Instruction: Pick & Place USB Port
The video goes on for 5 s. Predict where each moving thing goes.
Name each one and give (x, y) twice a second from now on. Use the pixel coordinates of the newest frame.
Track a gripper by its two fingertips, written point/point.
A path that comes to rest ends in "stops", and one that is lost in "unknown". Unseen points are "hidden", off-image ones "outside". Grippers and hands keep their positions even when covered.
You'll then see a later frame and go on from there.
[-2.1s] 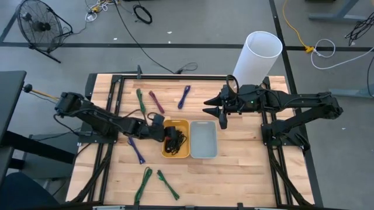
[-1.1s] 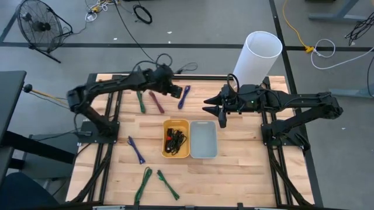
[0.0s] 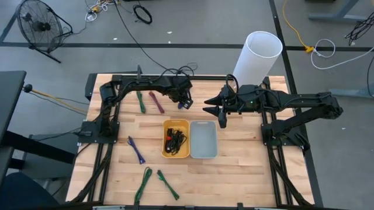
purple bundled cable: (184, 97) (184, 97) (185, 98) (186, 95) (189, 76) (188, 78) (192, 91) (200, 98) (202, 99) (203, 111) (202, 134)
robot's left gripper: (180, 100)/(184, 103) (180, 102)/(185, 105) (181, 103)/(182, 104) (184, 103)/(184, 103) (184, 84)/(184, 84) (179, 89)/(180, 90) (183, 101)/(183, 101) (191, 107)/(191, 107) (192, 107)/(192, 108) (187, 103)/(188, 108) (180, 98)/(181, 102)
robot's right gripper: (203, 108)/(204, 103) (203, 109)/(205, 103) (203, 109)/(205, 103) (203, 109)/(205, 103) (203, 105)/(205, 100) (202, 100)/(204, 95) (200, 100)/(201, 95) (199, 94)/(199, 88) (197, 92)/(197, 91) (196, 100)/(196, 100) (196, 130)/(196, 129)

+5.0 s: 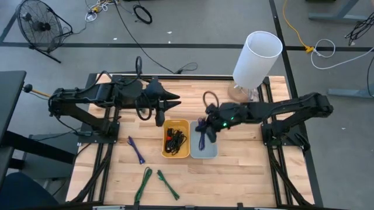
purple bundled cable: (202, 134) (203, 139) (204, 139) (198, 142) stops
robot's left gripper: (180, 98)/(181, 102) (179, 99)/(180, 104) (178, 100)/(179, 105) (178, 100)/(179, 105) (158, 90)/(160, 94) (153, 86)/(154, 89) (150, 93)/(153, 95) (153, 93)/(156, 93) (149, 103)/(152, 103) (157, 104)/(160, 103) (157, 103)/(160, 103)
robot's right gripper: (196, 130)/(196, 129) (198, 135)/(199, 134) (200, 137)/(203, 135) (197, 131)/(201, 128) (192, 124)/(194, 121) (191, 122)/(193, 119) (191, 121)/(192, 118) (191, 122)/(192, 119) (192, 127)/(192, 123) stops

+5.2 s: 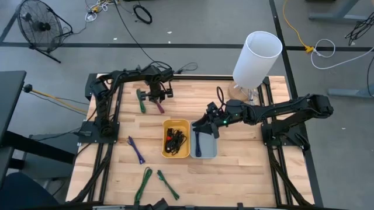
maroon bundled cable: (157, 102) (158, 102) (159, 102) (167, 86) (176, 94) (185, 104) (195, 110) (195, 106) (195, 109) (194, 124) (203, 134)
robot's left gripper: (157, 104)/(160, 103) (157, 107)/(161, 107) (159, 106)/(160, 106) (166, 93)/(167, 93) (169, 95)/(170, 96) (188, 113)/(189, 114) (198, 115)/(199, 115) (198, 112)/(198, 114) (196, 111)/(197, 117) (181, 102)/(182, 111) (172, 100)/(173, 108)
robot's right gripper: (193, 130)/(193, 126) (193, 131)/(193, 127) (193, 131)/(193, 127) (193, 127)/(193, 123) (192, 115)/(191, 111) (196, 108)/(193, 105) (196, 109)/(193, 105) (193, 109)/(193, 109) (193, 109)/(193, 108) (193, 127)/(193, 126) (202, 135)/(202, 134)

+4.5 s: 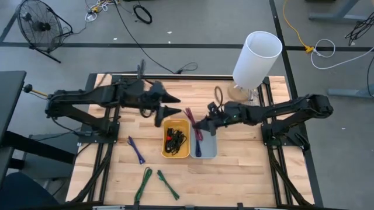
maroon bundled cable: (194, 124) (203, 134) (205, 130) (205, 138) (201, 142) stops
robot's left gripper: (181, 102)/(182, 111) (172, 100)/(173, 108) (170, 103)/(171, 112) (170, 103)/(171, 112) (169, 99)/(171, 107) (139, 94)/(147, 95) (135, 107)/(143, 106) (137, 103)/(144, 100) (137, 102)/(144, 100) (139, 103)/(145, 102) (144, 103)/(145, 103)
robot's right gripper: (193, 127)/(193, 126) (202, 135)/(202, 134) (204, 130)/(204, 130) (203, 139)/(204, 138) (200, 138)/(205, 137) (194, 131)/(197, 128) (204, 120)/(203, 115) (208, 127)/(207, 122) stops

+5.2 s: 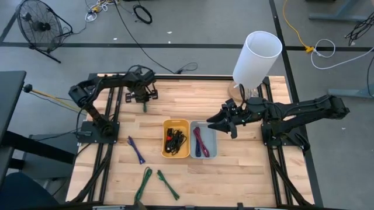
green bundled cable: (144, 100) (160, 86) (168, 100) (181, 110) (198, 111) (205, 110) (206, 112) (207, 113) (205, 122) (204, 135) (203, 141)
robot's left gripper: (145, 103)/(146, 103) (161, 89)/(162, 89) (165, 101)/(165, 101) (184, 115)/(184, 116) (201, 114)/(201, 115) (210, 115)/(210, 115) (210, 114)/(210, 116) (207, 115)/(207, 119) (191, 98)/(191, 105) (190, 102)/(190, 109) (189, 105)/(189, 112)
robot's right gripper: (208, 126)/(207, 121) (206, 120)/(206, 115) (206, 113)/(206, 109) (207, 109)/(206, 105) (208, 111)/(206, 106) (208, 112)/(206, 107) (207, 110)/(207, 109) (206, 109)/(206, 109) (205, 122)/(205, 122) (200, 135)/(200, 135) (203, 139)/(204, 139)

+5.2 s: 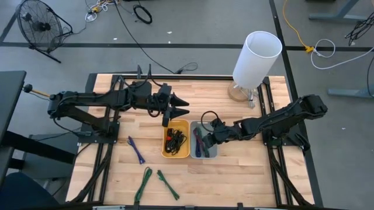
purple bundled cable: (136, 150) (136, 150) (136, 150) (136, 150) (136, 150) (136, 150) (136, 150) (138, 150) (148, 135) (169, 113) (190, 106)
robot's left gripper: (189, 105)/(189, 112) (189, 106)/(189, 112) (158, 124)/(162, 127) (142, 134)/(149, 134) (132, 149)/(141, 148) (130, 157)/(138, 154) (133, 154)/(140, 151) (138, 152)/(139, 152) (144, 149)/(145, 149) (169, 117)/(169, 117) (195, 109)/(196, 109)
robot's right gripper: (202, 140)/(205, 138) (199, 137)/(202, 135) (205, 126)/(207, 123) (213, 122)/(214, 119) (218, 120)/(218, 116) (218, 122)/(218, 118) (218, 122)/(218, 118) (218, 122)/(218, 118) (218, 122)/(218, 118) (217, 117)/(218, 113) (222, 104)/(220, 100)

